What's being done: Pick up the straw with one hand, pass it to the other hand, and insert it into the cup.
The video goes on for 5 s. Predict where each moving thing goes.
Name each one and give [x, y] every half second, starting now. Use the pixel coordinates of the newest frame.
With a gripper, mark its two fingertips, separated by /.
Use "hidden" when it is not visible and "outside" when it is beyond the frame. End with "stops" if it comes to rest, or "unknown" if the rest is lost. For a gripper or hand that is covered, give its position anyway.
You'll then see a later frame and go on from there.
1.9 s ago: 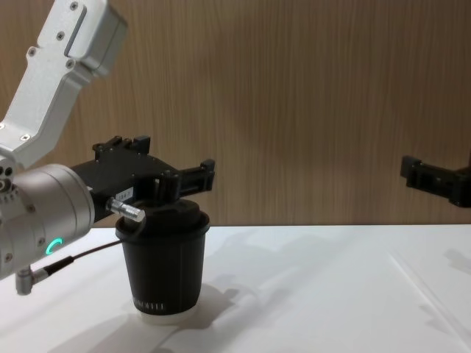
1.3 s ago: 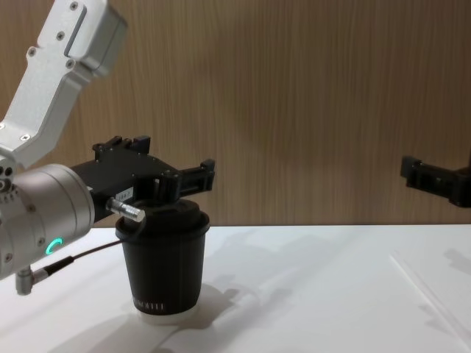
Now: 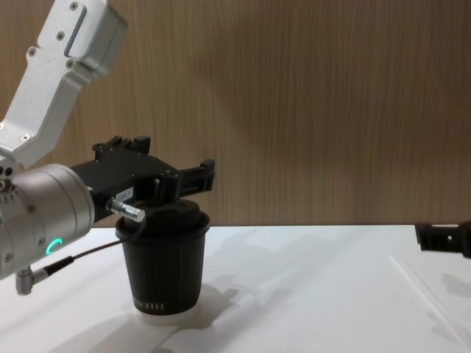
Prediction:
white straw: [432, 302] [432, 302] [432, 302] [432, 302] [432, 302] [432, 302] [430, 299] [423, 295] [419, 270] [412, 222] [389, 153]
right gripper: [419, 234]/[470, 229] [425, 270]/[470, 266] [432, 286]/[470, 282] [436, 299]/[470, 295] [437, 310]/[470, 306] [439, 314]/[470, 310] [448, 313]/[470, 311] [456, 313]/[467, 311] [454, 288]/[462, 286] [443, 239]/[451, 237] [412, 165]/[419, 163]

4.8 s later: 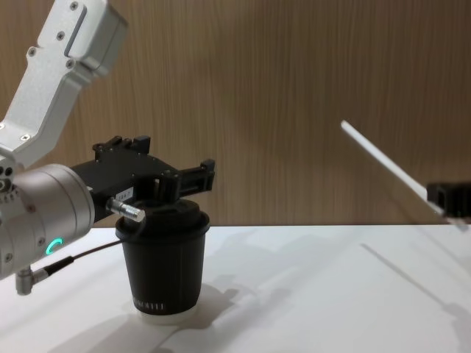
white straw: [404, 176] [366, 117] [328, 57] [293, 10] [268, 14] [255, 15] [250, 15] stops
left gripper: [144, 142]/[210, 166] [144, 142]/[210, 166] [144, 142]/[210, 166] [144, 142]/[210, 166] [144, 142]/[210, 166] [144, 139]/[209, 164] [142, 125]/[209, 149] [140, 72]/[207, 88] [144, 33]/[209, 29] outside outside
right gripper: [431, 193]/[439, 190] [382, 124]/[389, 122] [333, 55]/[340, 54] [289, 0]/[295, 0] [264, 2]/[270, 1] [255, 7]/[261, 4] [251, 6]/[256, 3] stops

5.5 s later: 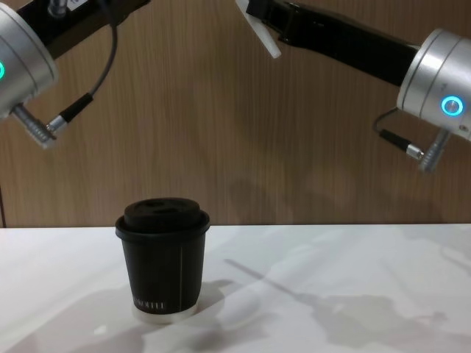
white straw: [249, 15] [249, 15] [249, 15] [249, 15] [249, 15] [246, 14] [220, 23] [205, 30] [189, 34] [172, 39] [146, 53]
right gripper: [249, 6]/[255, 3] [249, 6]/[255, 3] [249, 6]/[255, 3] [249, 6]/[255, 3] [249, 6]/[255, 3] [249, 6]/[255, 3] [248, 5]/[257, 4] [234, 2]/[268, 6] [227, 0]/[274, 7] [223, 0]/[278, 8] [220, 0]/[280, 9]

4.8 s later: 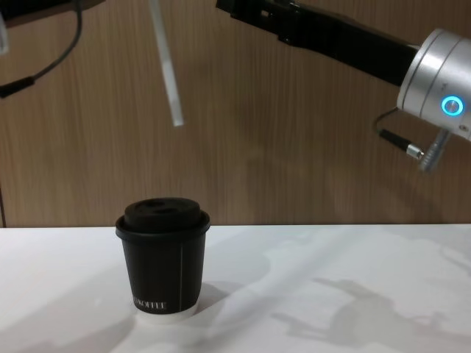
white straw: [161, 41] [124, 71] [115, 84] [121, 88] [128, 92] [138, 97] [147, 102] [152, 107] [155, 114] [156, 140] [157, 170]
left gripper: outside [133, 3]/[138, 3] [124, 25]/[130, 24] [131, 38]/[136, 37] [137, 47]/[142, 47] [147, 58]/[152, 57] [156, 67]/[161, 66] [161, 75]/[166, 75] [165, 85]/[170, 85] [163, 97]/[176, 97] [159, 109]/[182, 111]

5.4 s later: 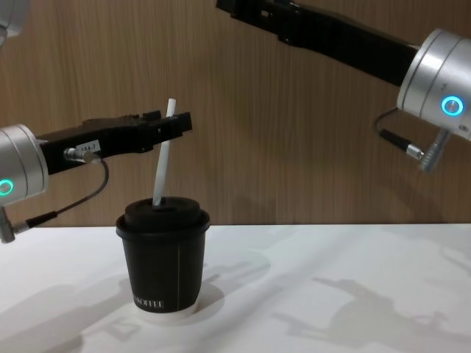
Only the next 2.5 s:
left gripper: [156, 119]/[188, 121] [149, 109]/[189, 111] [141, 98]/[191, 100] [137, 91]/[195, 93] [147, 98]/[206, 101] [153, 102]/[212, 105]
right gripper: [220, 0]/[280, 9] [227, 1]/[287, 10] [233, 1]/[295, 11] [246, 3]/[309, 15] [287, 13]/[350, 26] [311, 18]/[375, 32]

